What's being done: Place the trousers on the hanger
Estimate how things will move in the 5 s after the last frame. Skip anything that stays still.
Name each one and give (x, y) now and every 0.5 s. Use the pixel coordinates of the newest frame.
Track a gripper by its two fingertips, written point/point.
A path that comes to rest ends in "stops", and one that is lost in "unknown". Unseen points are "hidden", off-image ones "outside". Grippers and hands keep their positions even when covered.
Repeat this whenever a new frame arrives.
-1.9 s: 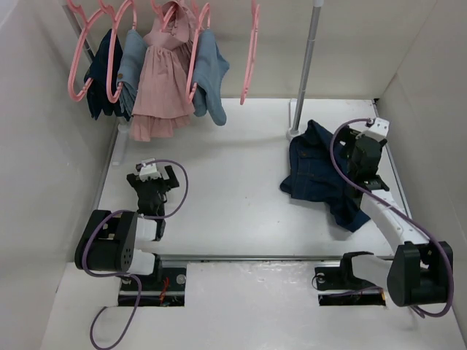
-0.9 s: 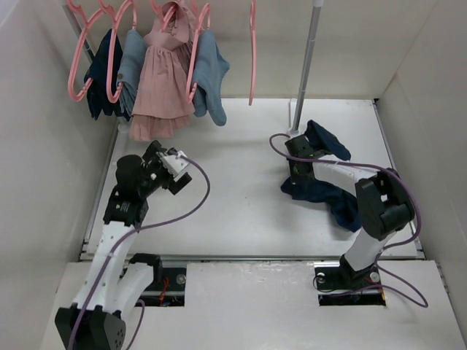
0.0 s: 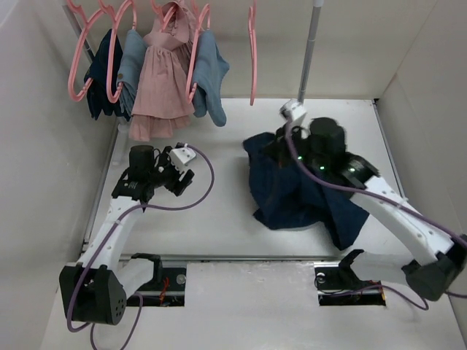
dark blue denim trousers: (301, 184) (312, 187) (312, 190) (310, 192) (307, 192) (307, 191) (307, 190) (307, 190) (314, 177) (323, 168) (333, 164)
robot's left gripper: (180, 167)/(192, 180) (189, 163)/(200, 177) (206, 171)/(216, 190) (214, 175)/(222, 195) (213, 173)/(222, 194) (240, 164)/(245, 191) (269, 181)/(268, 208) (262, 184)/(263, 211) (271, 175)/(275, 202) (300, 178)/(302, 204) (321, 185)/(320, 211)
robot's right gripper: (263, 147)/(263, 147) (356, 137)/(371, 151) (327, 158)/(350, 170) (311, 173)/(334, 178) (280, 158)/(280, 158) (306, 109)/(325, 123) (340, 178)/(359, 197) (339, 181)/(340, 183) (323, 118)/(323, 118) (335, 97)/(335, 97) (357, 83)/(357, 83)

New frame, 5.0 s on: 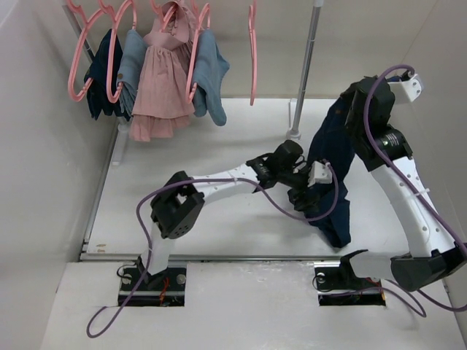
dark blue denim trousers: (333, 164) (341, 162) (306, 160) (269, 164) (263, 172) (270, 169) (275, 166) (260, 160) (267, 176) (275, 176) (274, 176)
robot's left gripper: (321, 185)/(320, 211) (326, 205)/(326, 207) (238, 158)/(238, 160) (213, 167)/(214, 169) (226, 144)/(231, 161) (213, 185)/(214, 208) (200, 200)/(201, 204) (154, 153)/(156, 154) (151, 160)/(162, 179) (153, 193)/(165, 212) (141, 184)/(142, 185)
robot's right gripper: (357, 83)/(357, 83) (377, 85)/(377, 85) (369, 103)/(369, 103) (348, 115)/(348, 115) (325, 118)/(348, 126) (315, 178)/(335, 192) (313, 190)/(321, 199) (351, 162)/(351, 162) (369, 167)/(369, 167) (372, 170)/(372, 170) (375, 172)/(375, 172)

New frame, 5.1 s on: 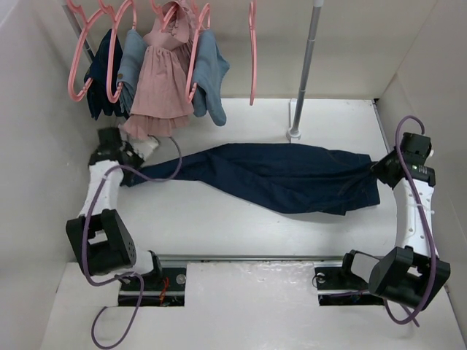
dark blue denim trousers: (274, 176) (257, 176) (261, 182) (261, 182) (262, 182) (264, 179) (266, 179) (257, 175) (257, 173) (257, 184) (257, 184)
robot's left gripper: (132, 171)/(134, 172) (105, 154)/(107, 155) (102, 169)/(111, 177) (110, 180)/(121, 189) (123, 181)/(133, 190) (120, 168)/(129, 179) (145, 173)/(149, 188) (145, 183)/(145, 185) (119, 164)/(121, 168) (121, 222)/(126, 234) (111, 195)/(121, 217)
robot's right gripper: (376, 171)/(376, 171) (382, 162)/(382, 162) (362, 162)/(379, 180) (353, 183)/(367, 203) (352, 201)/(352, 201) (370, 180)/(370, 180) (376, 186)/(376, 186) (380, 177)/(380, 177) (381, 160)/(381, 160) (373, 198)/(373, 198) (373, 196)/(373, 196)

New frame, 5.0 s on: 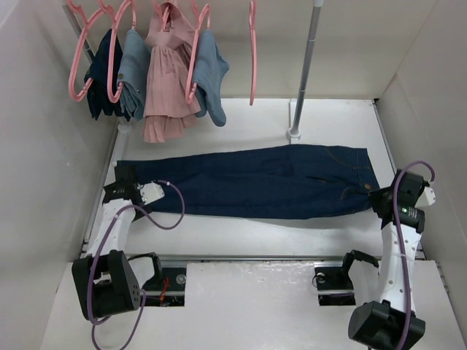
dark blue denim trousers: (257, 184) (254, 179) (251, 191) (250, 198) (250, 198) (250, 198) (250, 198) (250, 198) (248, 196) (251, 188) (252, 202)
robot's left gripper: (111, 195)/(121, 217) (105, 205)/(106, 207) (103, 228)/(109, 237) (62, 185)/(89, 203) (45, 132)/(87, 134) (95, 183)/(122, 171) (112, 168)/(135, 156) (115, 163)/(134, 153) (117, 161)/(118, 160) (99, 138)/(101, 137) (105, 172)/(107, 172)
robot's right gripper: (373, 197)/(373, 197) (377, 189)/(377, 189) (373, 196)/(378, 213) (392, 179)/(400, 206) (360, 159)/(381, 177) (351, 148)/(371, 162) (349, 136)/(366, 149) (351, 148)/(361, 155) (357, 152)/(357, 152) (380, 134)/(380, 134) (383, 175)/(383, 175)

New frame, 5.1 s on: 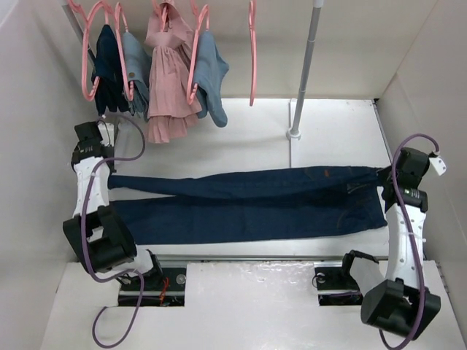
dark blue denim trousers: (252, 206) (252, 209) (254, 214) (257, 215) (257, 215) (256, 213) (254, 199) (252, 195) (252, 195) (254, 196) (257, 199)
robot's left gripper: (102, 171)/(105, 171) (95, 180)/(98, 180) (90, 190)/(93, 190) (95, 217)/(103, 219) (76, 187)/(99, 191) (108, 224)/(124, 228) (107, 194)/(123, 199) (113, 181)/(131, 189) (125, 214)/(139, 224) (127, 226)/(129, 227) (123, 213)/(124, 214)
robot's right gripper: (387, 173)/(387, 173) (385, 191)/(385, 191) (396, 197)/(396, 197) (388, 207)/(388, 225) (383, 175)/(393, 195) (340, 200)/(352, 214) (333, 173)/(347, 184) (361, 157)/(376, 173) (348, 184)/(360, 198) (357, 187)/(357, 187) (367, 191)/(367, 191)

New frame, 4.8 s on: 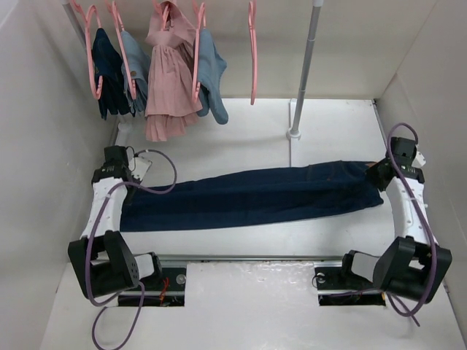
dark blue denim trousers: (257, 198) (258, 199) (258, 199) (258, 199) (258, 199) (256, 199) (257, 200) (259, 198) (261, 196) (271, 192) (257, 187)
robot's left gripper: (120, 201)/(121, 202) (114, 230)/(128, 238) (119, 209)/(134, 216) (121, 224)/(136, 231) (124, 220)/(139, 226) (122, 204)/(139, 209) (118, 212)/(138, 217) (143, 209)/(145, 209) (138, 186)/(147, 188) (139, 198)/(155, 202) (160, 201)/(174, 207)
robot's right gripper: (370, 179)/(370, 179) (367, 190)/(380, 211) (356, 176)/(365, 187) (359, 184)/(376, 203) (355, 193)/(365, 213) (368, 196)/(369, 196) (388, 155)/(388, 156) (392, 154)/(392, 155) (393, 153)/(393, 153) (406, 128)/(406, 128) (284, 140)/(284, 140)

